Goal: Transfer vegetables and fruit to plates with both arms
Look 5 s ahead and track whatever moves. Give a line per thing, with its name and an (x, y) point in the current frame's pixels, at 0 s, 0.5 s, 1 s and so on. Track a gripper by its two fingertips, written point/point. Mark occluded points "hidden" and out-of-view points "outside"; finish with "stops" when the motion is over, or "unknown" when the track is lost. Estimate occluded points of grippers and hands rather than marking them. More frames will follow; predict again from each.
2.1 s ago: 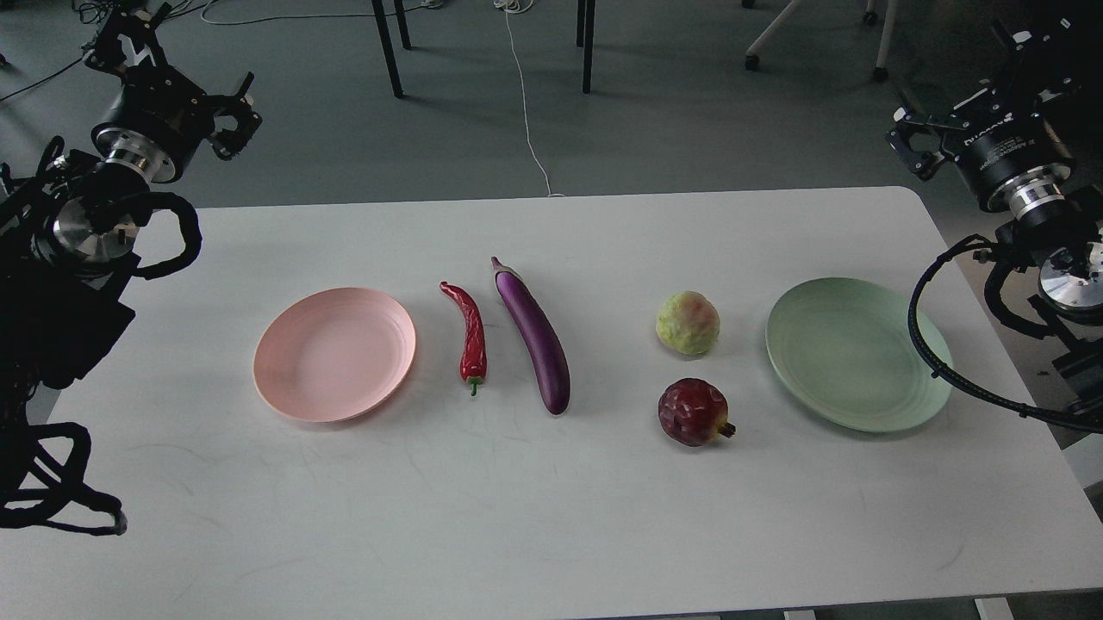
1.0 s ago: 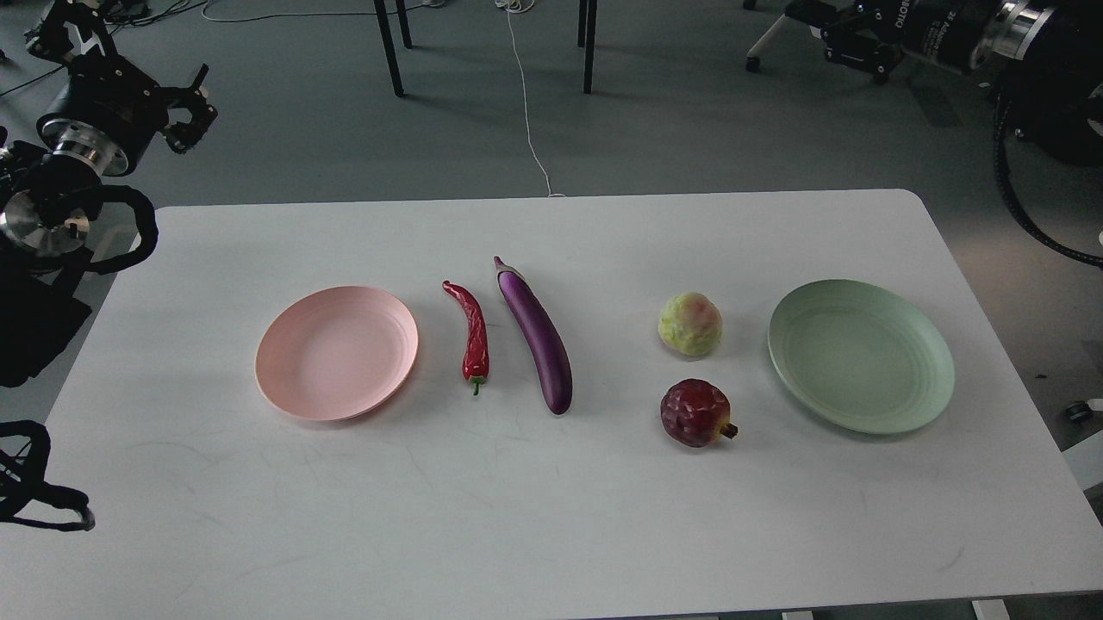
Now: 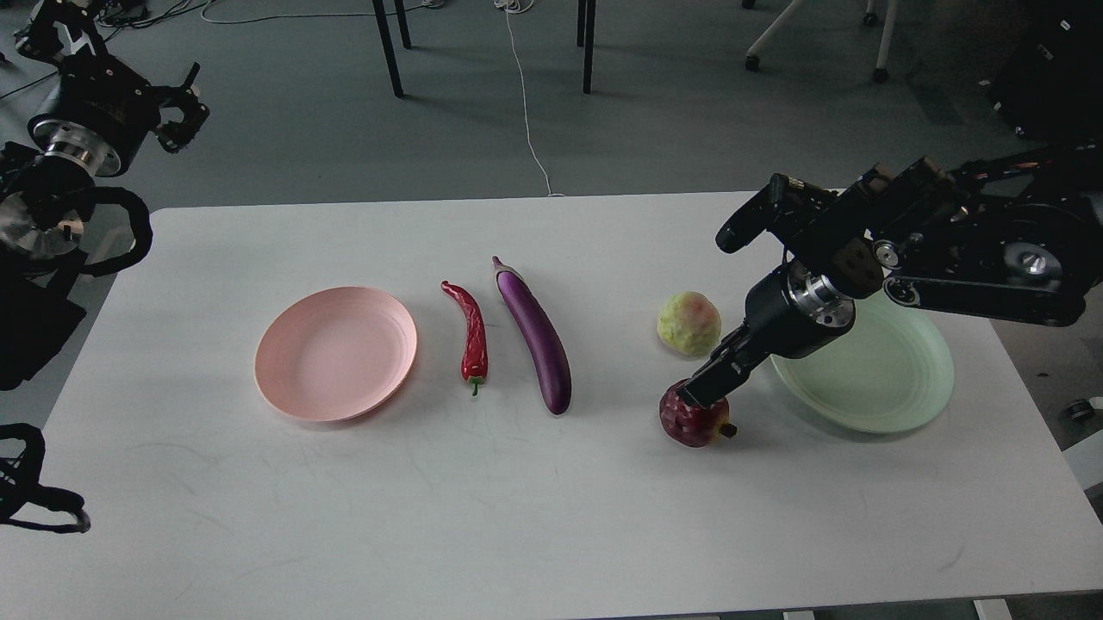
dark red pomegranate: (695, 413) (700, 386) (708, 348) (715, 310) (788, 311) (822, 340) (856, 370) stops
green-pink peach: (688, 324) (688, 324) (688, 324) (688, 324) (688, 324) (688, 324) (688, 324) (688, 324) (688, 324) (687, 320) (710, 299)
robot's left gripper: outside/(193, 62) (101, 1)/(187, 64) (73, 1)/(162, 65) (64, 1)/(154, 65) (68, 0)/(158, 64) (66, 6)/(156, 69) (69, 9)/(158, 72) (69, 3)/(160, 67) (71, 6)/(160, 68) (67, 16)/(157, 77) (68, 28)/(157, 88)
robot's right gripper: (685, 397)/(727, 353) (681, 418)/(720, 375) (672, 427)/(699, 399) (700, 319)/(726, 301) (818, 340)/(853, 323) (838, 371)/(891, 349) (807, 284)/(862, 263) (708, 312)/(755, 283) (688, 332)/(733, 300) (668, 339)/(707, 317) (690, 285)/(714, 272)

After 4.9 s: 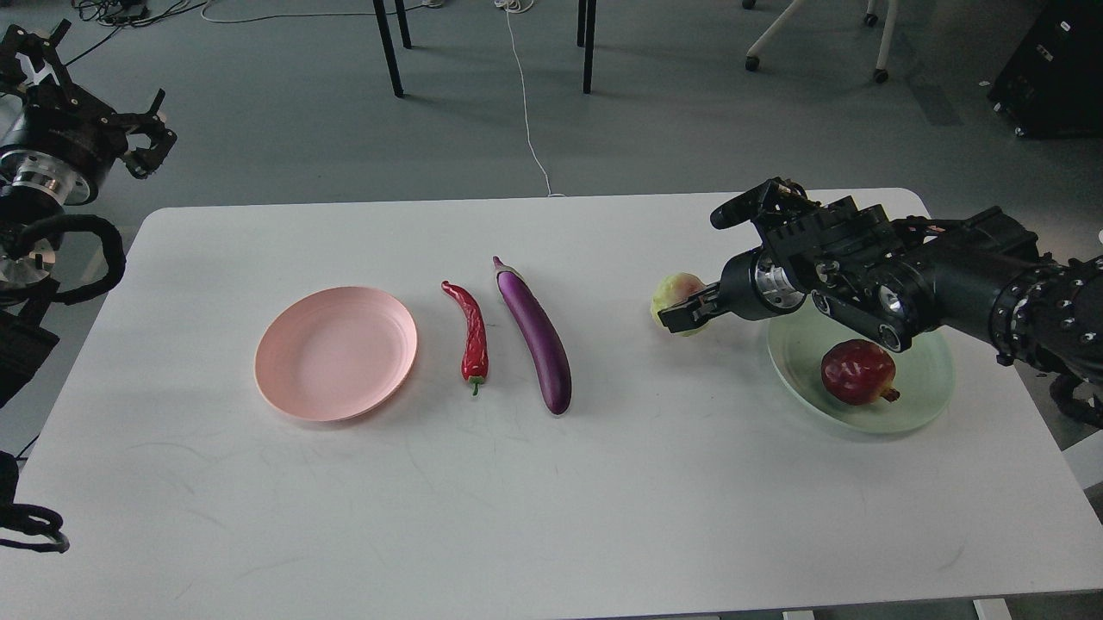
green-pink peach: (683, 303) (845, 277) (879, 322) stops
robot's left gripper: (69, 28)/(157, 88) (42, 20)/(134, 81) (35, 3)/(130, 66) outside/(129, 58) outside/(127, 46) outside/(296, 66) (558, 186)/(510, 204) (558, 332)/(502, 308) (574, 332)/(521, 307) (559, 344)/(509, 324) (554, 355)/(542, 350)
robot's right gripper: (676, 306)/(699, 294) (829, 283)/(856, 273) (863, 337)/(901, 326) (852, 322)/(910, 304) (816, 176)/(876, 167) (786, 10)/(796, 71) outside/(995, 37) (1083, 148)/(974, 186) (1085, 182)/(979, 219) (1079, 186)/(974, 222) (1075, 188)/(971, 225)

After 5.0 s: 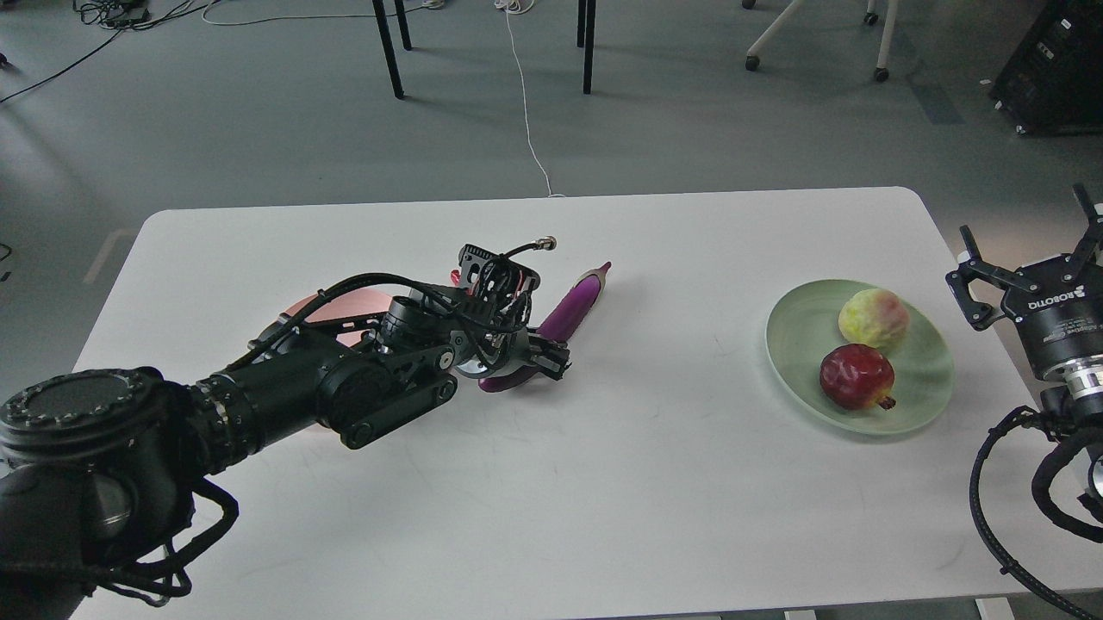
purple eggplant: (548, 332) (548, 248) (332, 299) (315, 338) (322, 346) stops
red chili pepper: (455, 327) (455, 327) (455, 327) (455, 327) (455, 327) (455, 327) (455, 327) (455, 327) (467, 331) (484, 283) (381, 342)
robot's left gripper: (554, 356)/(543, 350) (560, 276)/(546, 270) (343, 321)/(326, 316) (340, 362)/(289, 349) (355, 314)/(302, 301) (492, 298)/(448, 279) (471, 326)/(435, 310) (485, 341)/(452, 325) (475, 344)/(464, 339) (488, 295)/(480, 290) (366, 367)/(351, 360)

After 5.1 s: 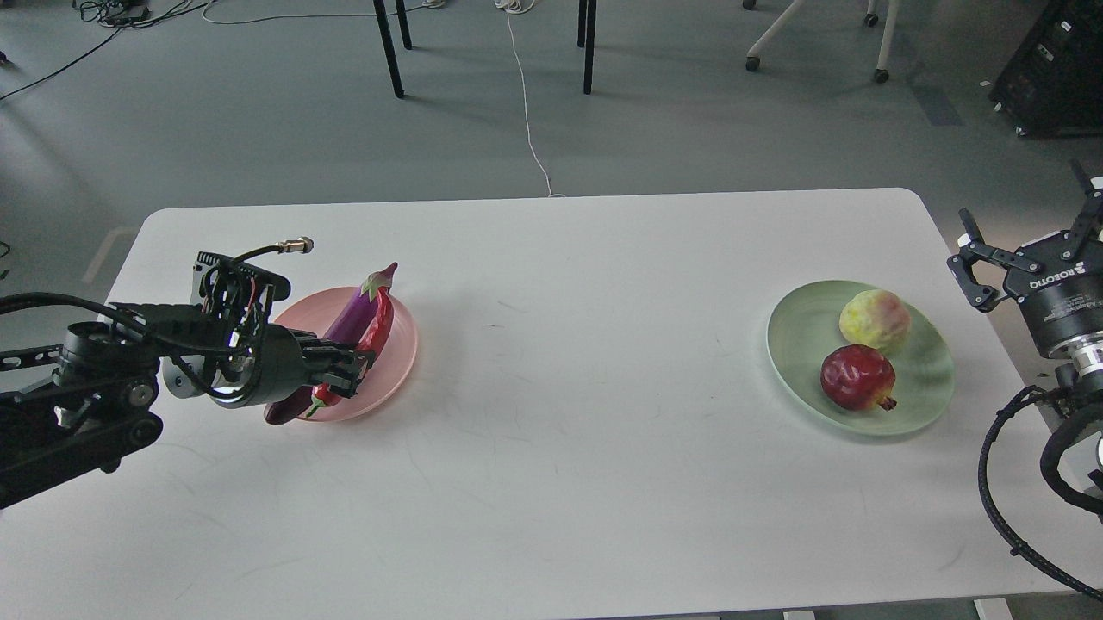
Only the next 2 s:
robot's left gripper: (372, 369)/(352, 360) (389, 340)/(336, 321) (414, 149)/(390, 206) outside/(368, 72) (278, 63)/(351, 115)
robot's right gripper: (1071, 161)/(969, 207) (1073, 153)/(971, 199) outside/(1019, 128) outside/(1001, 54) (1016, 67)/(920, 109)

